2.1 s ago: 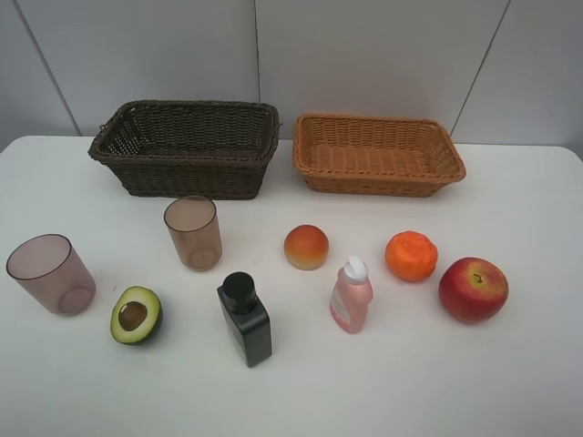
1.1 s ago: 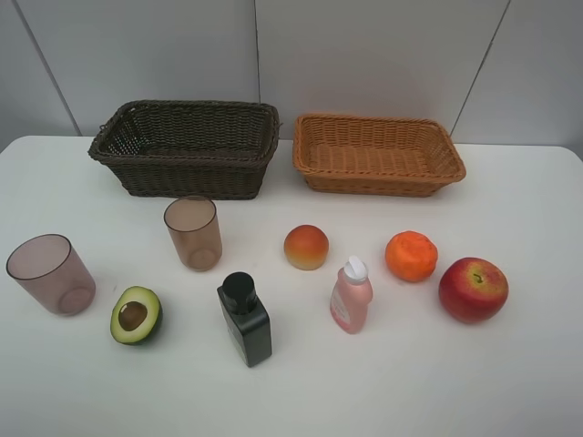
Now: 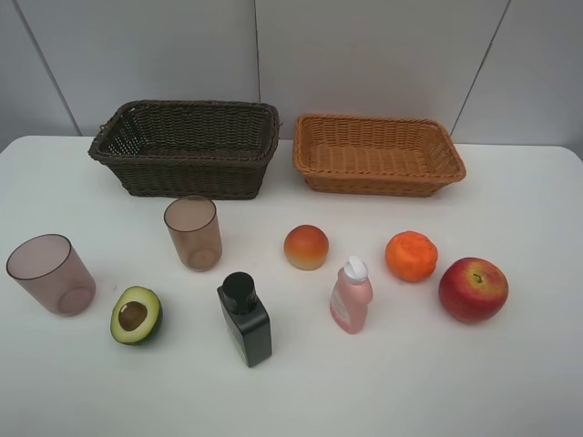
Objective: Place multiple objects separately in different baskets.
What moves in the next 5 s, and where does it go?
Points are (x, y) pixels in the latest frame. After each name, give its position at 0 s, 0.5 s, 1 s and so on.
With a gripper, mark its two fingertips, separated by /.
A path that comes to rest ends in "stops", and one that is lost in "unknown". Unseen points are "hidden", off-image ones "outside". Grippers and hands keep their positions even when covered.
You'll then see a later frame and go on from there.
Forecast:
black robot gripper: outside outside outside (527, 239)/(581, 239) (489, 258)/(555, 254) (466, 274)/(534, 268) (454, 289)/(516, 281) (446, 293)/(509, 285) (441, 298)/(504, 288) (442, 301)/(504, 289) (443, 303)/(503, 290)

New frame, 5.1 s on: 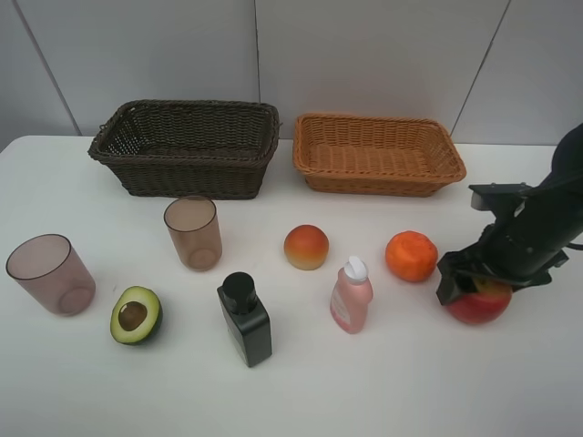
red apple: (477, 292) (484, 263) (482, 177) (475, 116) (447, 117) (421, 132) (417, 124) (416, 111) (416, 109) (415, 109) (410, 152)
black robot gripper: (443, 303)/(503, 290) (446, 273)/(513, 262) (444, 187)/(514, 178) (439, 125)/(506, 117) (416, 125)/(474, 119) (393, 139)/(446, 134) (390, 131)/(442, 125) (389, 118)/(441, 112) (388, 117)/(441, 110) (388, 115)/(440, 108) (382, 114)/(435, 107)

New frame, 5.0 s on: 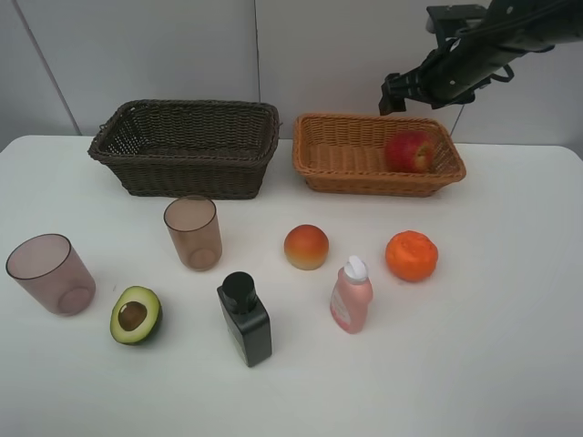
black robot gripper: (382, 114)/(435, 107) (382, 116)/(435, 107) (382, 117)/(435, 108) (383, 123)/(435, 114) (384, 129)/(437, 120) (388, 139)/(442, 128) (385, 173)/(437, 157) (388, 220)/(440, 203) (387, 244)/(438, 228) (384, 254)/(436, 238) (385, 262)/(434, 246)

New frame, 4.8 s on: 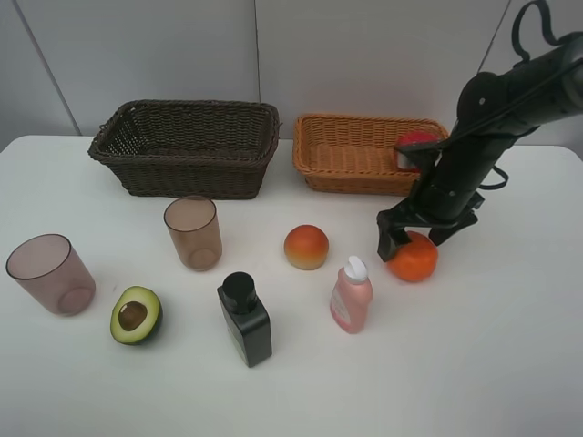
orange tangerine: (411, 256) (411, 256) (414, 257) (408, 187) (394, 102) (378, 106) (363, 124) (349, 151) (352, 152) stops
black robot gripper: (383, 260)/(435, 244) (386, 265)/(433, 249) (388, 266)/(433, 250) (383, 195)/(429, 180) (367, 106)/(415, 96) (355, 112)/(399, 104) (348, 115)/(393, 108) (345, 116)/(395, 108) (344, 117)/(395, 109) (348, 108)/(400, 99) (349, 97)/(408, 85)

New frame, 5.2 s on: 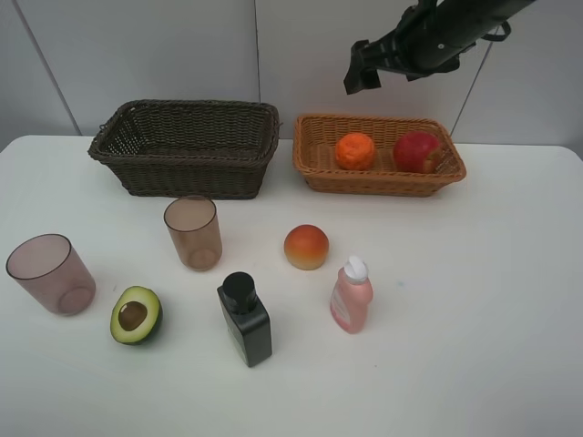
pink bottle with white cap: (351, 296) (351, 296) (351, 296) (351, 296) (351, 296) (351, 296) (352, 296) (356, 298) (357, 294) (352, 253) (318, 159)
black robot gripper: (349, 93)/(410, 80) (341, 142)/(410, 124) (335, 204)/(402, 179) (329, 264)/(395, 233) (322, 294)/(387, 263) (324, 308)/(383, 279) (335, 304)/(377, 283) (348, 303)/(375, 286) (349, 300)/(375, 282) (344, 259)/(370, 241) (309, 164)/(337, 148)

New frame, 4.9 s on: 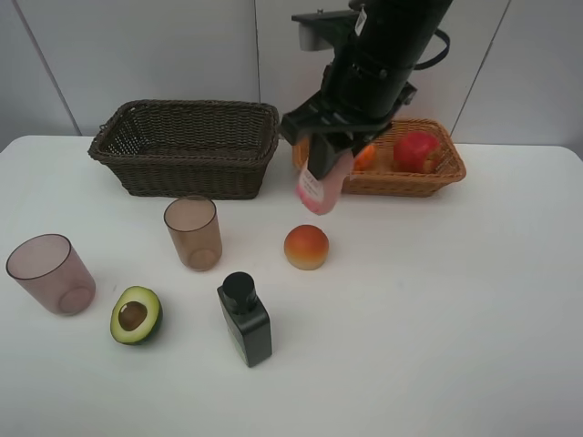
pink bottle with white cap: (326, 173) (274, 89) (257, 100) (244, 110) (244, 126) (241, 153) (237, 165) stops
black robot gripper: (318, 178)/(346, 162) (266, 91)/(290, 80) (248, 103)/(269, 94) (234, 113)/(254, 106) (230, 116)/(257, 109) (220, 114)/(266, 106) (217, 115)/(269, 106) (216, 115)/(268, 107) (215, 114)/(268, 108) (214, 113)/(267, 106) (212, 109)/(269, 96)

